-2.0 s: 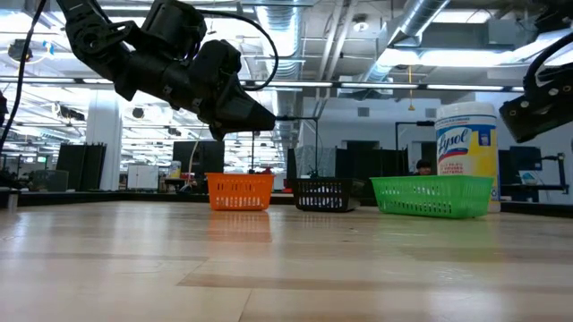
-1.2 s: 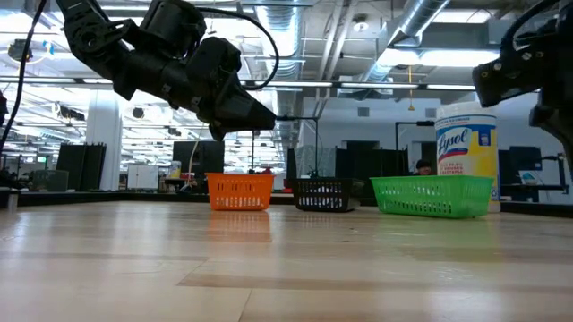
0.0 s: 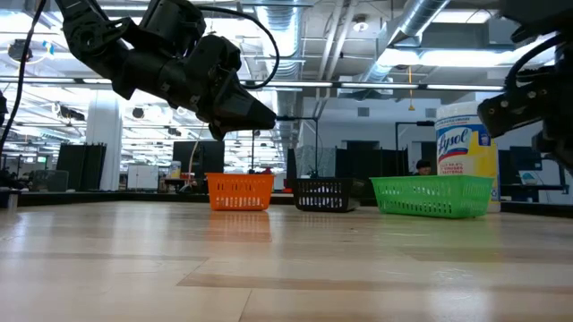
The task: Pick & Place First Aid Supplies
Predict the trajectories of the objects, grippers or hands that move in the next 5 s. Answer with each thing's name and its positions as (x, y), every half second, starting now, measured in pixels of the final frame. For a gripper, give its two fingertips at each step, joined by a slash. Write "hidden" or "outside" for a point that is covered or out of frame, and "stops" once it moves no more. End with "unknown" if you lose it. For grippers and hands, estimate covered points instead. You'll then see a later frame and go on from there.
white wipe packet: hidden (571, 234) (571, 234) (567, 234) (485, 193) (351, 124) (342, 124) (334, 122) stops
robot's left gripper: (274, 128)/(275, 123) (274, 128)/(275, 122) (274, 128)/(275, 122) (274, 128)/(275, 122) (274, 125)/(274, 117) (280, 103)/(282, 93) (318, 130)/(323, 121) (320, 130)/(325, 121) (322, 131)/(327, 122) (320, 133)/(325, 125) (329, 121)/(334, 112)
robot's right gripper: outside (565, 214)/(565, 214) outside outside (503, 202)/(502, 202) (354, 122)/(354, 122) (338, 118)/(338, 118) (335, 116)/(336, 116) (333, 116)/(333, 116) (337, 117)/(337, 117) (338, 118)/(338, 118)

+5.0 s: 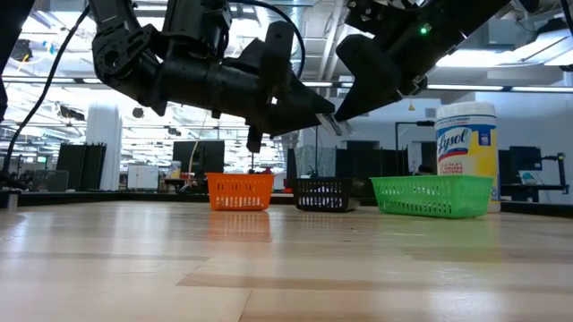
white wipe packet: (334, 124) (337, 126) (334, 132) (331, 141) (332, 141) (336, 135) (336, 134) (336, 132) (338, 127) (334, 129) (322, 139)
robot's left gripper: (329, 121)/(334, 112) (326, 138)/(331, 129) (329, 135)/(330, 134) (324, 152)/(324, 152) (326, 150)/(326, 150) (330, 138)/(331, 137) (331, 136)/(331, 136) (330, 139)/(330, 138) (332, 135)/(332, 135) (325, 151)/(325, 151) (324, 150)/(324, 150)
robot's right gripper: (338, 118)/(338, 118) (339, 119)/(339, 119) (335, 119)/(335, 119) (335, 119)/(338, 117) (338, 129)/(341, 127) (322, 114)/(326, 117) (334, 121)/(334, 121) (343, 124)/(343, 124) (349, 112)/(349, 112) (352, 115)/(352, 115) (360, 117)/(359, 118)

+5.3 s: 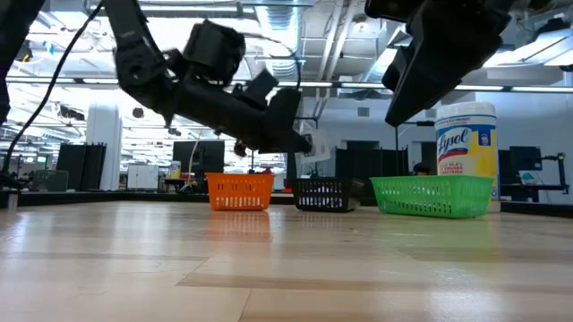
white wipe packet: (314, 146) (324, 182) (328, 196) stops
white wipe packet: hidden hidden hidden hidden hidden hidden hidden (548, 233) (444, 207) (363, 187) (351, 187)
robot's left gripper: (311, 150)/(311, 150) (321, 138)/(324, 136) (314, 153)/(321, 147) (329, 162)/(332, 154) (326, 169)/(328, 161) (324, 172)/(326, 164) (324, 172)/(326, 164) (324, 172)/(326, 164) (328, 166)/(329, 157) stops
robot's right gripper: (394, 117)/(390, 122) (377, 122)/(374, 126) (351, 129)/(351, 132) (394, 145)/(394, 148) outside outside outside outside (447, 190)/(447, 190) (361, 165)/(361, 165) (360, 162)/(360, 162)

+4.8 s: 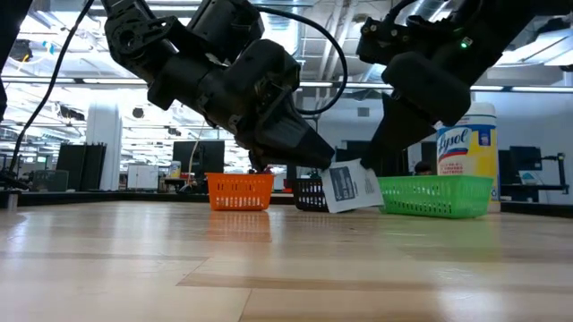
white wipe packet: (352, 185) (349, 191) (341, 190) (333, 190) (327, 190) (324, 192) (322, 192) (322, 188) (319, 182) stops
robot's left gripper: (329, 167)/(332, 159) (335, 157)/(336, 150) (339, 147)/(339, 141) (330, 166)/(330, 161) (329, 166)/(329, 161) (330, 167)/(331, 161) (330, 165)/(332, 160) (330, 166)/(331, 160) (328, 169)/(330, 164) stops
robot's right gripper: (363, 165)/(363, 165) (360, 166)/(360, 166) (327, 164)/(327, 164) (342, 167)/(342, 167) (333, 159)/(333, 159) (334, 164)/(334, 164) (331, 168)/(331, 168) (332, 163)/(332, 163) (319, 138)/(319, 138) (330, 151)/(330, 151) (332, 153)/(332, 153)

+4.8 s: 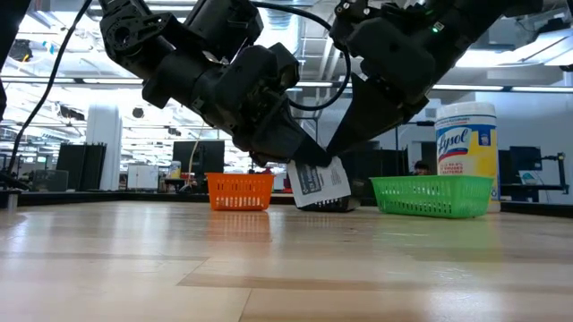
white wipe packet: (319, 181) (321, 180) (320, 178) (320, 165) (320, 152) (337, 179) (326, 193) stops
robot's left gripper: (329, 167)/(329, 166) (328, 169)/(329, 165) (329, 167)/(329, 166) (338, 120)/(339, 120) (322, 142)/(323, 141) (335, 165)/(339, 163) (337, 120)/(341, 114) (284, 116)/(282, 108) (270, 134)/(268, 127) stops
robot's right gripper: (332, 152)/(332, 152) (332, 153)/(332, 153) (350, 168)/(352, 166) (373, 186)/(374, 186) (369, 185)/(370, 185) (365, 189)/(367, 190) (377, 189)/(377, 190) outside/(562, 200) outside outside outside

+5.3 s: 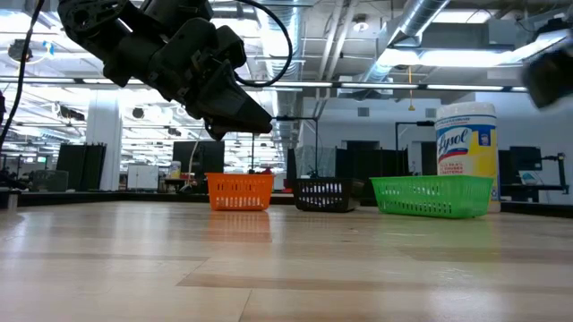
wrapped adhesive bandage: hidden (497, 184) (453, 187) (409, 190) (400, 191) stops
robot's left gripper: (271, 133)/(270, 125) (271, 131)/(270, 124) (272, 130)/(271, 123) (271, 129)/(270, 121) (271, 128)/(269, 120) (271, 128)/(269, 120) (273, 125)/(271, 116) stops
robot's right gripper: outside (456, 179)/(456, 179) (410, 137)/(410, 137) (402, 157)/(407, 152) (426, 156)/(429, 151) outside outside outside outside outside (554, 143)/(554, 143)

